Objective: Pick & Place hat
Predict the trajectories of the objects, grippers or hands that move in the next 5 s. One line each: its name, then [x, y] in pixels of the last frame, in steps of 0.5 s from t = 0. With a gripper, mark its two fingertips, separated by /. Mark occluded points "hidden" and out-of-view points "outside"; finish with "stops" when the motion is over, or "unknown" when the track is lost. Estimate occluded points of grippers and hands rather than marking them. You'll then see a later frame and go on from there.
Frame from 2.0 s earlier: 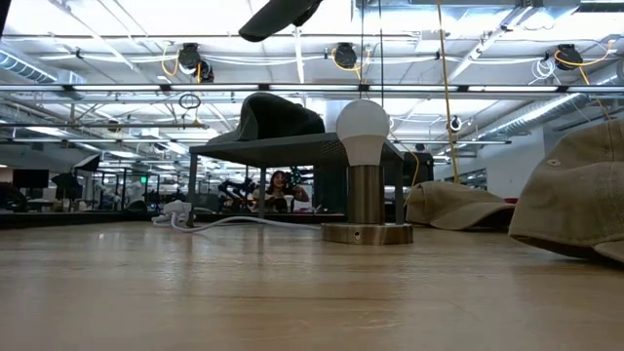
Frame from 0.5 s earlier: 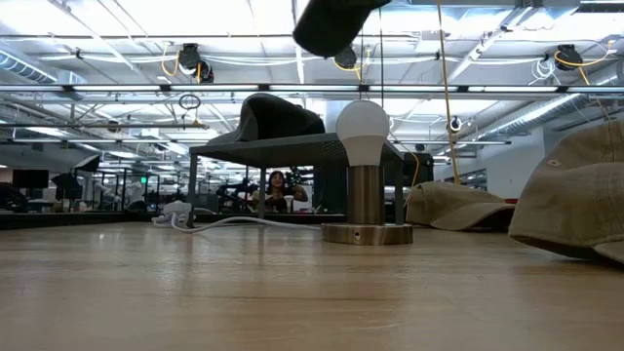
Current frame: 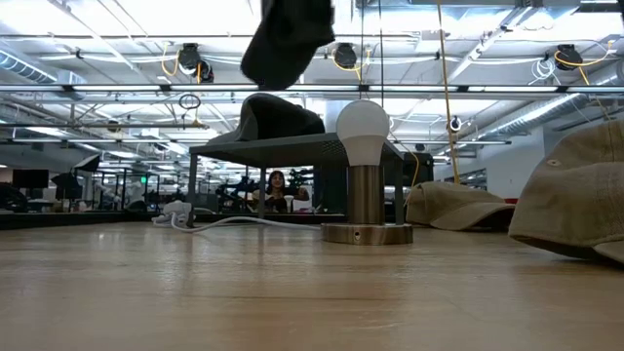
dark grey cap: [290, 36] [268, 62] [257, 82] [265, 95] [270, 104] stops
robot's right gripper: outside [252, 19]/[252, 21] [259, 27]/[260, 29] [269, 56]/[269, 57] [281, 80]/[282, 82] [282, 81]/[298, 102] [297, 60]/[316, 88] [374, 56]/[387, 82] [443, 64]/[442, 68] [497, 89]/[484, 81] [540, 167]/[512, 145]

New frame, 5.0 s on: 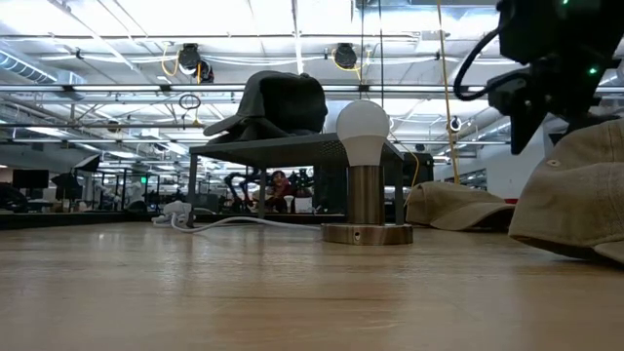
tan cap: [458, 206] [458, 206] [458, 206] [457, 207] [480, 184] [459, 129] [406, 54] [330, 3] [341, 2] [341, 0] hidden
robot's right gripper: [540, 167]/[512, 145] [502, 182]/[483, 160] [506, 210]/[488, 186] [499, 203]/[492, 193] [510, 151]/[510, 151] [485, 62]/[485, 62] outside outside outside outside outside

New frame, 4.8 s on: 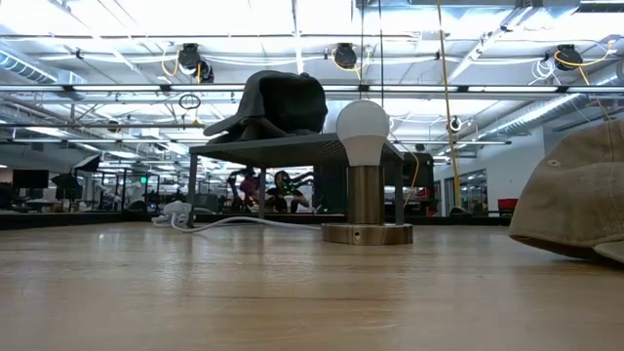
tan cap: hidden hidden hidden hidden hidden hidden hidden hidden [351, 26] [335, 51] [339, 66]
robot's left gripper: outside outside outside outside outside outside outside outside outside outside [347, 22]/[347, 21]

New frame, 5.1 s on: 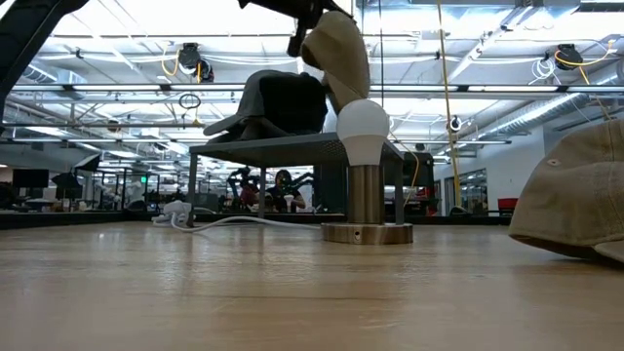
tan cap: [340, 69] [349, 85] [347, 102] [344, 105] [343, 111] [346, 111] stops
robot's left gripper: [349, 18]/[349, 18] [343, 33]/[343, 32] [317, 69]/[318, 68] [309, 77]/[309, 77] [302, 93]/[303, 92] [305, 94]/[314, 88] [296, 84]/[313, 73] [285, 56]/[301, 44] [261, 26]/[274, 8] outside outside

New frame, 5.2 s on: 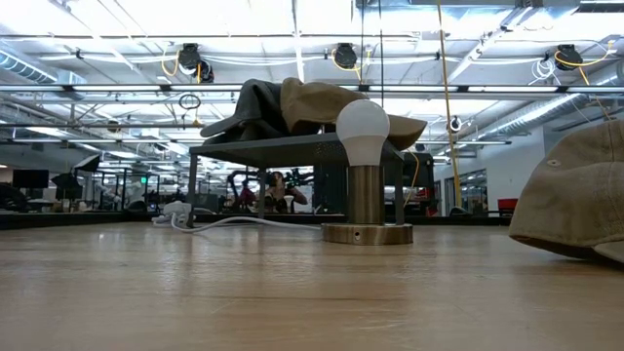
tan cap: [589, 194] [589, 194] [589, 194] [589, 194] [589, 194] [589, 194] [589, 194] [589, 194] [589, 194] [589, 194] [580, 180]

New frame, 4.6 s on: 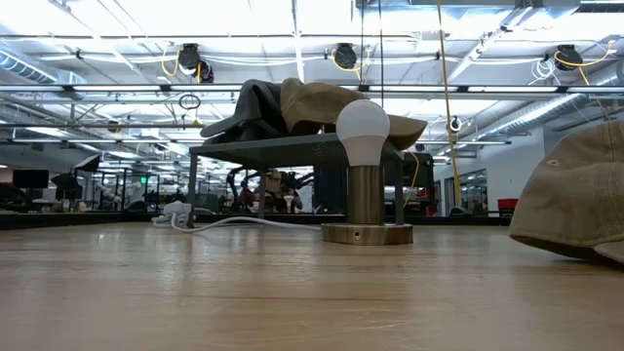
tan cap: [589, 194] [578, 176] [568, 158] [554, 168] [538, 197] [528, 214] [528, 214] [528, 214] [528, 214] [523, 212] [580, 218]
robot's right gripper: outside outside outside outside outside outside outside outside outside/[612, 151] outside outside

